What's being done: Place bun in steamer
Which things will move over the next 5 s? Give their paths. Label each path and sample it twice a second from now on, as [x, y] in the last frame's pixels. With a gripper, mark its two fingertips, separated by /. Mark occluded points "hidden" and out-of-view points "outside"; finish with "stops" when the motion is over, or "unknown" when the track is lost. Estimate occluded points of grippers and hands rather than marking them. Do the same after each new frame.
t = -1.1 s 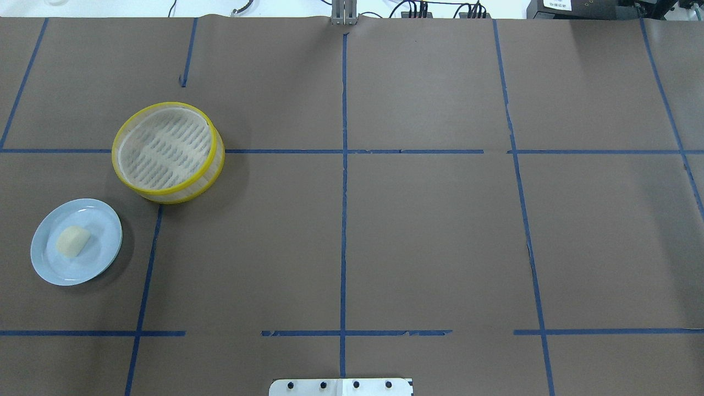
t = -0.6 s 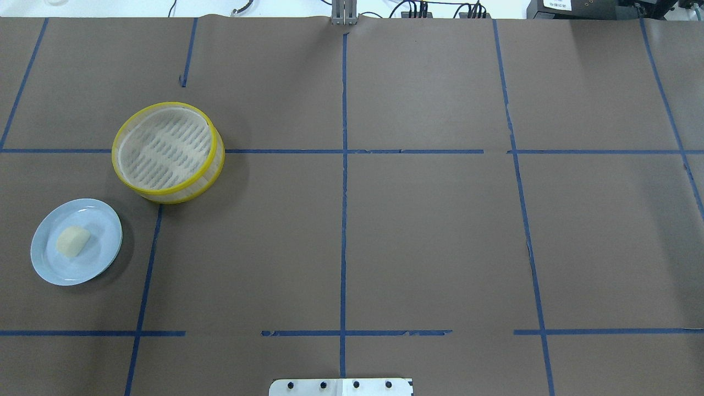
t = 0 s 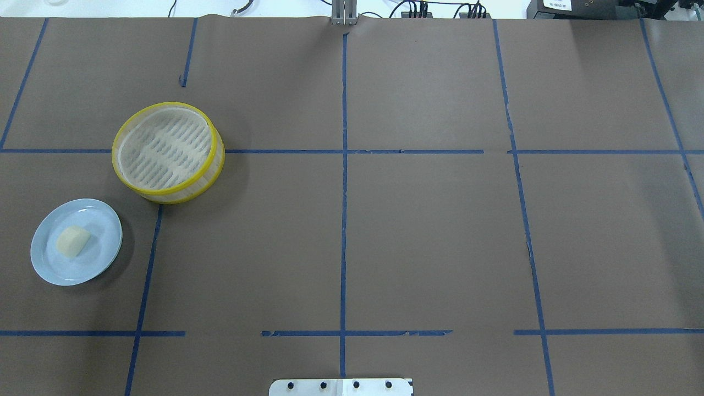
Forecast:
white bun: [73, 241] [73, 241] [73, 241] [73, 241] [74, 241] [76, 241] [87, 226] [118, 185] [142, 162] [152, 158] [162, 154]
robot's left gripper: outside outside [28, 204]/[64, 215] [54, 225]/[90, 236] [60, 236]/[92, 247] [68, 240]/[88, 247] [82, 231]/[91, 234] [123, 175]/[136, 176] [156, 152]/[168, 151] stops

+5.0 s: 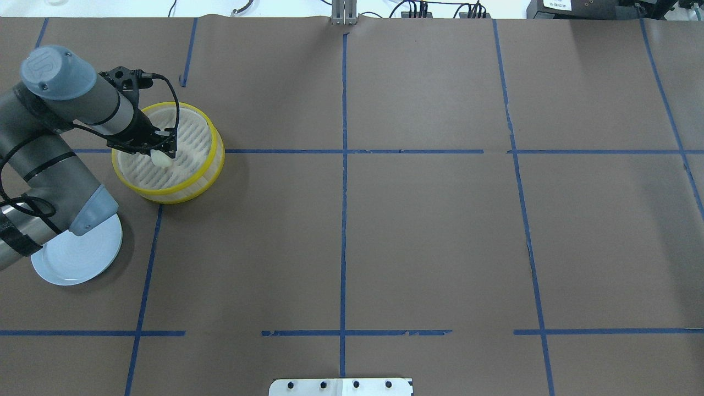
robot's left gripper: [155, 155]/[170, 154] [155, 157]/[173, 156] [149, 154]/[174, 153] [93, 108]/[134, 106] outside outside outside outside outside outside outside

